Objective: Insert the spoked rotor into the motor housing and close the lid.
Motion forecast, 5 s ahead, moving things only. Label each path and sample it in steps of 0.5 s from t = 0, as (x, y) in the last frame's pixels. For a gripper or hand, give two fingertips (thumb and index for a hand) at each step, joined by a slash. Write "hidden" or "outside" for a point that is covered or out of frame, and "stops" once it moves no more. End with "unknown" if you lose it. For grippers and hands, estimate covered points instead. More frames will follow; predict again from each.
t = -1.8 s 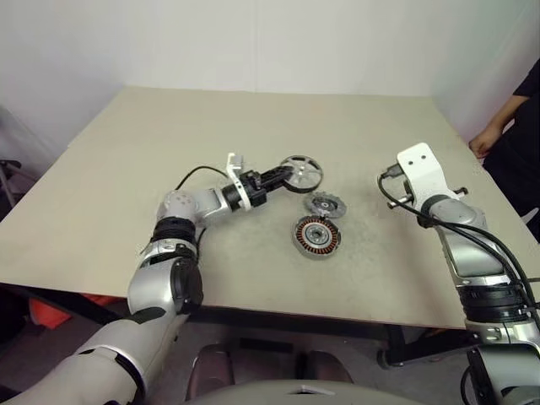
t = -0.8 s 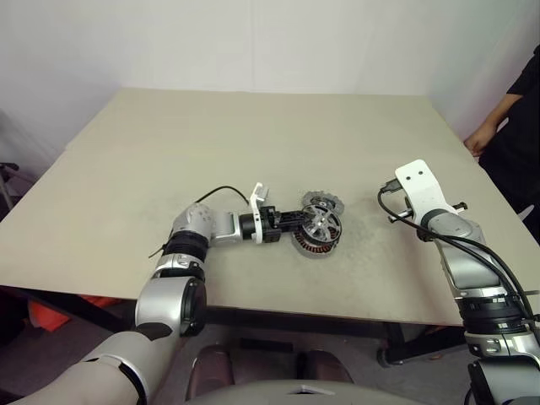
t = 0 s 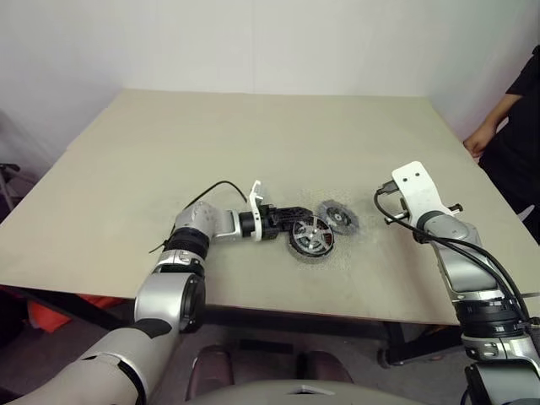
spoked metal rotor: (312, 236) (309, 236) (306, 235) (305, 235) (305, 235) (305, 235) (304, 235) (304, 235) (305, 235) (311, 223) (325, 204)
left gripper: (313, 213)/(307, 221) (308, 200)/(303, 208) (293, 193)/(288, 201) (271, 190)/(265, 198) (257, 190)/(252, 197) (256, 191)/(252, 197) (257, 192)/(253, 197) (256, 192)/(252, 197) (257, 193)/(253, 198) (265, 197)/(261, 202) (286, 201)/(281, 209)
right gripper: (395, 198)/(420, 193) (392, 197)/(416, 191) (367, 205)/(385, 199) (326, 220)/(335, 215) (301, 224)/(306, 220) (298, 222)/(303, 217) (297, 227)/(303, 217) (297, 234)/(304, 222) (299, 236)/(305, 225) (307, 223)/(313, 215) (321, 203)/(327, 196)
human hand: (464, 143)/(472, 156) (465, 143)/(473, 155) (472, 144)/(479, 156) (484, 145)/(489, 157) (501, 148)/(506, 161) (498, 151)/(504, 165) (486, 151)/(491, 165) (478, 152)/(484, 166) (474, 153)/(481, 166) stops

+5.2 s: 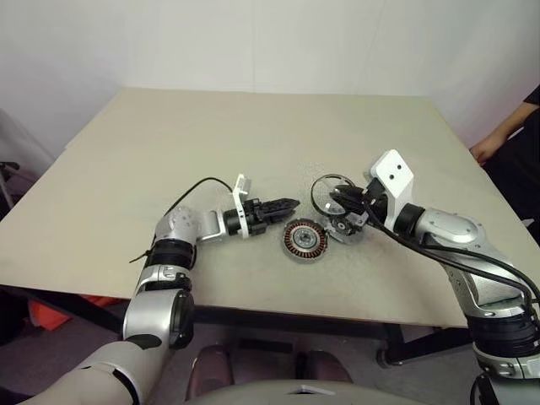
spoked metal rotor: (333, 196) (336, 194) (335, 193) (336, 194) (336, 193) (329, 199) (319, 208) (314, 218) (309, 229) (306, 235) (305, 236)
left gripper: (300, 202)/(295, 211) (315, 223)/(310, 227) (306, 214)/(303, 217) (312, 230)/(309, 233) (312, 232)/(308, 235) (302, 214)/(299, 216) (278, 201)/(276, 202) (273, 203)/(271, 205) (268, 205)/(266, 207) stops
right gripper: (329, 195)/(335, 187) (332, 193)/(338, 186) (331, 192)/(337, 185) (331, 192)/(337, 185) (331, 192)/(338, 184) (324, 198)/(331, 190) (315, 207)/(321, 199) (309, 217)/(316, 210) (304, 228)/(311, 220) (301, 231)/(309, 222) (299, 229)/(308, 217)
human hand: (470, 151)/(478, 164) (470, 150)/(478, 163) (481, 151)/(484, 164) (506, 140)/(509, 152) (502, 132)/(507, 144) (499, 130)/(505, 142) (498, 129)/(504, 142) (497, 130)/(503, 142) stops

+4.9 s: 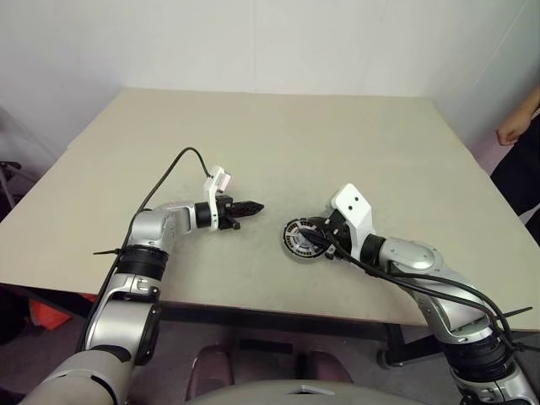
round grey motor lid: (343, 226) (343, 226) (341, 226) (340, 226) (339, 225) (320, 214) (280, 215) (264, 215) stops
left gripper: (264, 206)/(262, 208) (263, 207)/(262, 208) (260, 208)/(258, 210) (256, 203)/(254, 205) (252, 199)/(251, 201) (251, 199)/(249, 201) (250, 199)/(248, 201) stops
right gripper: (299, 230)/(308, 219) (300, 222)/(310, 213) (300, 238)/(310, 228) (328, 233)/(337, 222) (344, 230)/(353, 219) (343, 229)/(351, 217) (341, 226)/(349, 215) (346, 227)/(353, 214) (341, 223)/(340, 207) (331, 227)/(325, 209) (324, 238)/(320, 218)
human hand: (497, 132)/(503, 144) (495, 137)/(500, 149) (423, 142)/(413, 141) (344, 187)/(334, 190) (298, 215)/(287, 220) (299, 224)/(279, 226) (318, 201)/(299, 197) (419, 166)/(425, 169) (501, 142)/(516, 153) (511, 140)/(520, 152) (505, 139)/(511, 151)

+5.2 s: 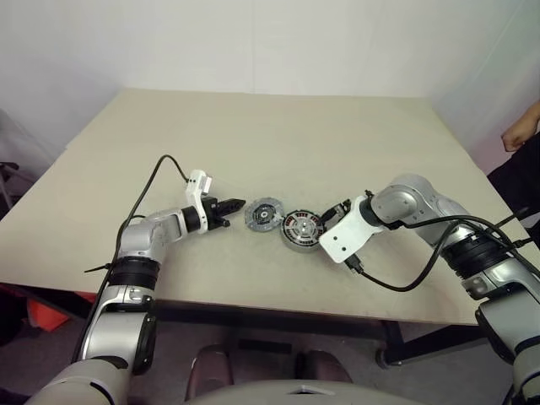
spoked metal rotor: (303, 229) (304, 219) (307, 208) (281, 195) (283, 193) (275, 208) (273, 209) stops
round motor housing with copper coils: (303, 231) (302, 221) (303, 211) (277, 198) (283, 197) (275, 212) (273, 213) stops
round grey motor lid: (264, 214) (288, 188) (296, 182) (297, 180) hidden hidden hidden (307, 205) stops
left gripper: (246, 201)/(244, 203) (244, 202)/(242, 203) (244, 202)/(242, 203) (242, 204)/(240, 206) (229, 200)/(228, 202) (219, 196)/(218, 198) (219, 196)/(218, 198) (221, 195)/(220, 197) (234, 195)/(232, 197) (239, 196)/(237, 198) (237, 199)/(236, 201)
right gripper: (321, 242)/(318, 222) (317, 239)/(315, 226) (309, 230)/(314, 216) (279, 216)/(282, 202) (274, 205)/(270, 202) (264, 217)/(260, 212) (260, 209)/(256, 205) (274, 184)/(271, 179) (327, 204)/(328, 193) (326, 228)/(336, 211) (337, 227)/(344, 207)
human hand: (502, 138)/(508, 151) (496, 136)/(500, 149) (491, 132)/(494, 147) (493, 134)/(497, 148) (500, 138)/(505, 152) (503, 139)/(507, 153) (502, 139)/(505, 154) (505, 140)/(509, 155) (510, 143)/(513, 158) (505, 143)/(510, 157) (503, 141)/(507, 155)

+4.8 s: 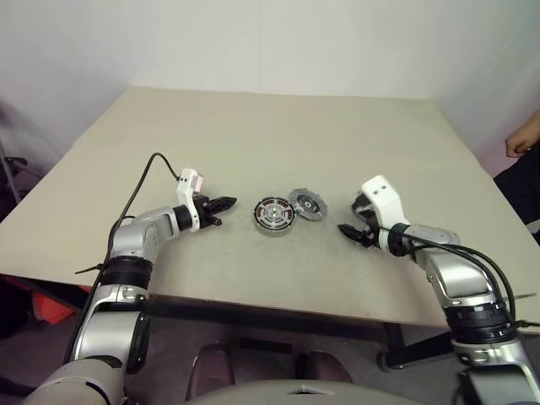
round grey motor lid: (308, 204) (304, 204) (305, 204) (304, 203) (298, 199) (297, 197) (293, 189) (287, 194) (274, 219) stops
left gripper: (237, 198)/(235, 201) (238, 200)/(236, 202) (238, 200)/(236, 202) (239, 199)/(237, 202) (239, 198)/(237, 201) (236, 198)/(234, 201) (236, 198)/(234, 201) (222, 184)/(220, 187) (218, 182)/(216, 184) (225, 183)/(224, 185) (226, 185)/(224, 187)
right gripper: (337, 225)/(353, 206) (336, 229)/(332, 209) (319, 224)/(308, 202) (316, 219)/(305, 196) (314, 209)/(303, 185) (311, 206)/(301, 182) (306, 180)/(298, 158) (296, 181)/(285, 163) (278, 192)/(271, 176) (276, 197)/(298, 178) (270, 210)/(291, 188)

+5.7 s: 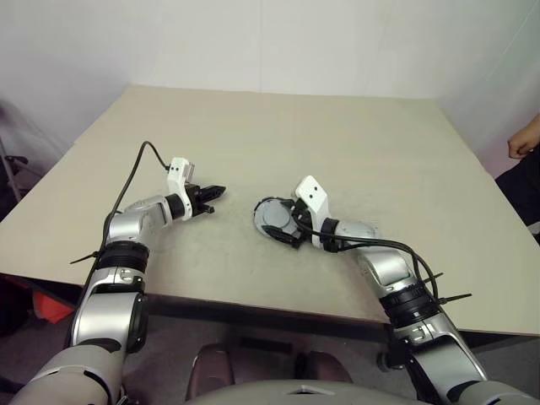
left gripper: (226, 187)/(224, 190) (225, 187)/(224, 190) (225, 188)/(224, 190) (225, 189)/(223, 191) (224, 190)/(223, 192) (228, 190)/(226, 192) (239, 188)/(238, 191) (251, 187)/(249, 191) (260, 195)/(258, 198) (266, 207)/(264, 210) (270, 214)/(267, 218)
right gripper: (262, 227)/(281, 202) (263, 216)/(280, 196) (263, 212)/(280, 193) (263, 213)/(281, 195) (261, 212)/(279, 194) (260, 214)/(278, 195) (263, 215)/(281, 196) (267, 216)/(285, 197) (270, 218)/(287, 198) stops
human hand: (508, 142)/(512, 157) (509, 143)/(513, 157) (509, 143)/(512, 157) (506, 141)/(510, 156) (503, 140)/(506, 154) (501, 140)/(505, 155) (507, 143)/(510, 158) (514, 148)/(517, 163) (517, 152)/(521, 167) (519, 154)/(523, 169) (520, 156)/(524, 170)

